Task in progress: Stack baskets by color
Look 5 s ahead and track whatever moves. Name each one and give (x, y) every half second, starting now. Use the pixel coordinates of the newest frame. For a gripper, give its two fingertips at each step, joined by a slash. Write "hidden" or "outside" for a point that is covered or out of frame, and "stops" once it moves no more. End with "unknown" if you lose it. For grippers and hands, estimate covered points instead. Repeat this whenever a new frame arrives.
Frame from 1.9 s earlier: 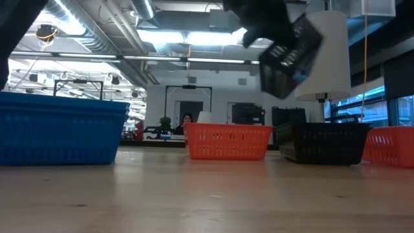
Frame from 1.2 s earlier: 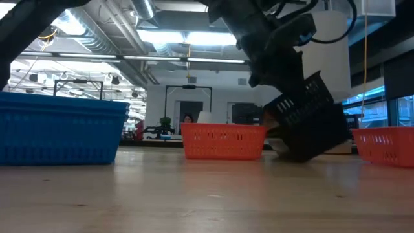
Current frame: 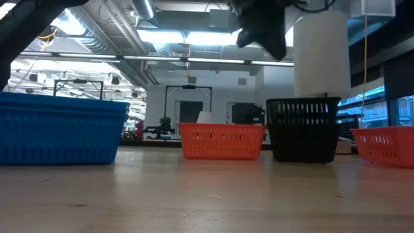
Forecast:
black plastic basket: (303, 118) (303, 118) (303, 119) (303, 120) (303, 122) (303, 129) (303, 137) stops
robot's left gripper: (286, 58)/(289, 55) (312, 68)/(313, 68) (313, 92)/(313, 92) (312, 99)/(312, 99) (307, 98)/(307, 98) (310, 108)/(310, 108) (232, 59)/(232, 59) outside outside outside outside

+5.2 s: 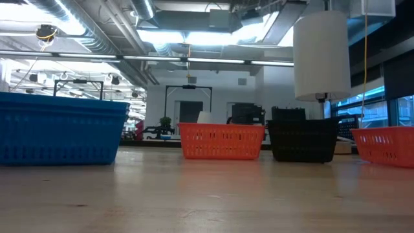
red plastic basket: (222, 141) (222, 141) (222, 141) (222, 141) (222, 141) (222, 141) (218, 141) (209, 141) stops
red plastic basket: hidden hidden hidden hidden hidden hidden (218, 102) (208, 110) (208, 122) (209, 137) (209, 137)
robot's left gripper: outside outside outside outside (199, 9)/(199, 9) (255, 64)/(255, 64) (243, 101)/(243, 101) (234, 112)/(234, 112) (231, 111)/(232, 110) (227, 27)/(228, 25) outside

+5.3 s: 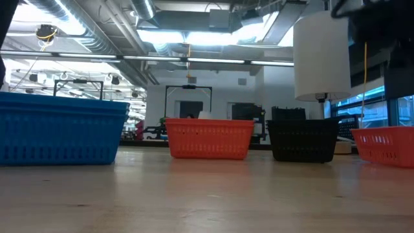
red plastic basket: (209, 141) (209, 141) (209, 141) (209, 141) (209, 141) (209, 141) (214, 141) (219, 141) stops
red plastic basket: (209, 137) (209, 137) (209, 137) (209, 137) (209, 137) (209, 137) (214, 137) (219, 137) stops
red plastic basket: (391, 146) (391, 146) (365, 124) (322, 88) (278, 51) (244, 71) (225, 99) (222, 122) (220, 133) stops
robot's right gripper: outside outside outside outside (273, 24)/(273, 24) (183, 53)/(183, 53) (194, 91)/(194, 91) (191, 96)/(192, 97) (232, 33)/(229, 38) outside outside

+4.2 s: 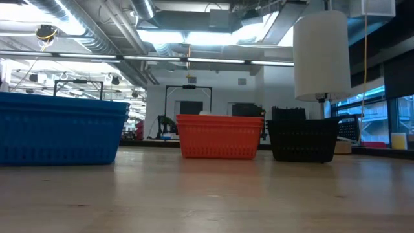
robot's left gripper: outside outside outside outside outside outside (87, 27)/(87, 27) (86, 44)/(86, 44) stops
robot's right gripper: outside outside outside outside outside outside outside (394, 21)/(394, 21) stops

